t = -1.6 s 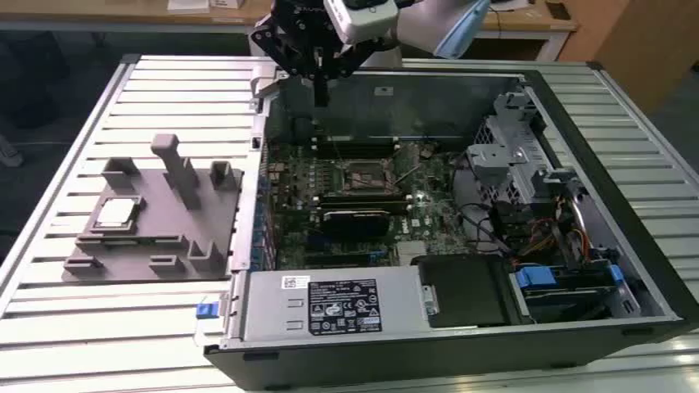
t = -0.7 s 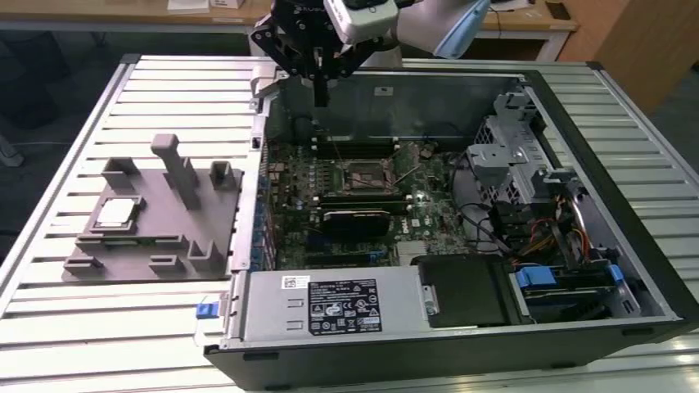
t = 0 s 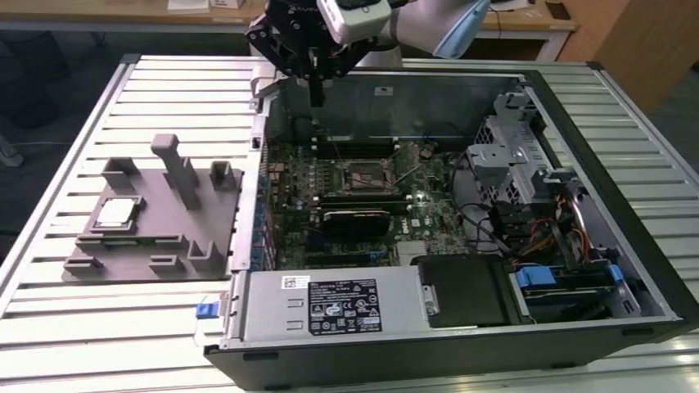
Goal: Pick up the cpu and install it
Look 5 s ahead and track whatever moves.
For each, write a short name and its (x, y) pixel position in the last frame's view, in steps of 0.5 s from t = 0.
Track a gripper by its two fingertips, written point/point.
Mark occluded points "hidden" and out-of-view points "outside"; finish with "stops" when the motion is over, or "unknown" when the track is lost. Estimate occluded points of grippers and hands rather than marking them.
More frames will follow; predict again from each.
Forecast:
gripper: (319, 102)/(318, 102) (312, 102)/(312, 102) (305, 102)/(304, 102) (296, 103)/(296, 103) (287, 103)/(287, 103) (276, 103)/(275, 103) (264, 103)/(264, 103) (254, 104)/(253, 104) (245, 106)/(244, 106) (234, 108)/(234, 108) (224, 111)/(223, 111)

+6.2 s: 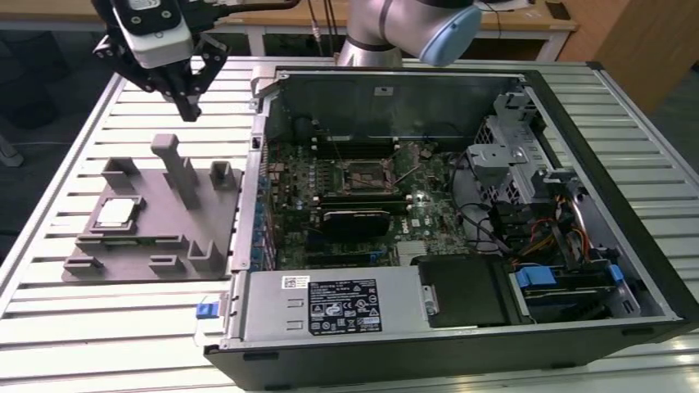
gripper: (195, 116)/(194, 116) (183, 119)/(183, 119) (171, 122)/(170, 122) (159, 124)/(159, 124) (150, 127)/(149, 127) (142, 130)/(141, 130) (134, 134)/(134, 134) (128, 138)/(128, 138) (122, 142)/(122, 142) (117, 146)/(117, 146) (113, 149)/(113, 149)

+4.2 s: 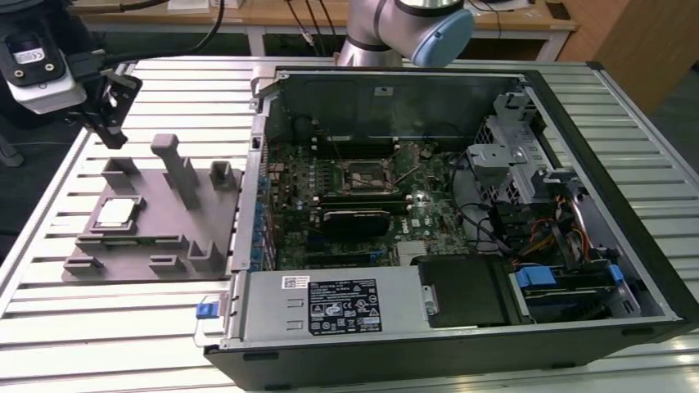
gripper: (120, 143)/(120, 143) (116, 147)/(115, 147) (112, 150)/(111, 150) (111, 151)/(111, 150) (111, 151)/(111, 151) (110, 152)/(110, 152) (106, 155)/(106, 155) (104, 159)/(103, 159) (102, 166)/(102, 165) (100, 172)/(100, 172) (100, 177)/(99, 177)

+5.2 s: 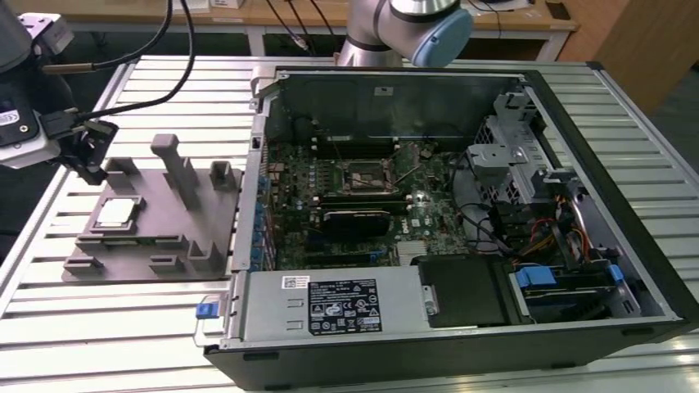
gripper: (100, 179)/(100, 179) (101, 184)/(101, 184) (102, 188)/(102, 188) (105, 192)/(104, 192) (107, 196)/(107, 196) (109, 200)/(109, 200) (110, 202)/(110, 202) (108, 203)/(108, 203) (110, 205)/(110, 205) (114, 206)/(113, 206) (116, 207)/(115, 207)

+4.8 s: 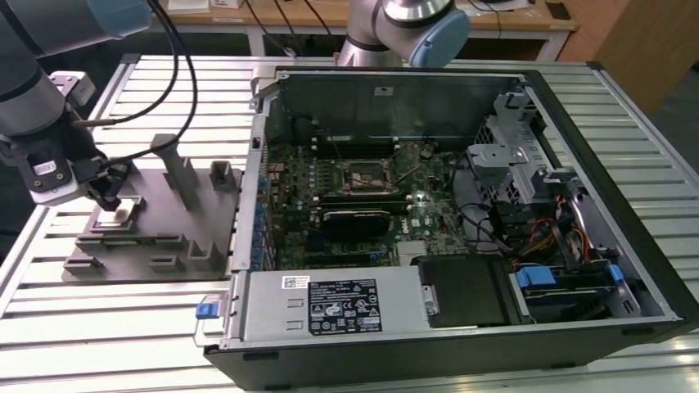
gripper: (115, 206)/(115, 206) (117, 208)/(116, 208) (117, 208)/(116, 208) (121, 208)/(112, 208) (128, 208)/(104, 207) (132, 208)/(99, 207) (134, 208)/(97, 208) stops

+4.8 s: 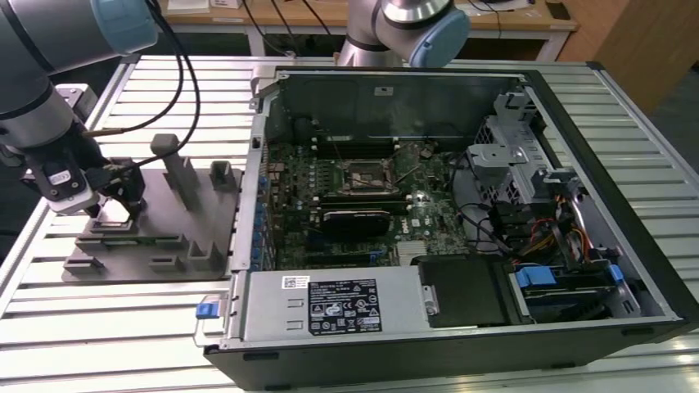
silver square cpu: (117, 212) (117, 212) (117, 212) (117, 212) (116, 211) (115, 209) (112, 206) (107, 201) (103, 194) (97, 188) (91, 181)
gripper: (137, 211)/(100, 212) (137, 211)/(100, 212) (137, 211)/(100, 212) (135, 212)/(103, 213) (134, 212)/(105, 213) (133, 211)/(104, 211) (131, 207)/(100, 208) (127, 202)/(97, 203) (123, 196)/(92, 197) (118, 190)/(86, 190) (113, 182)/(80, 183)

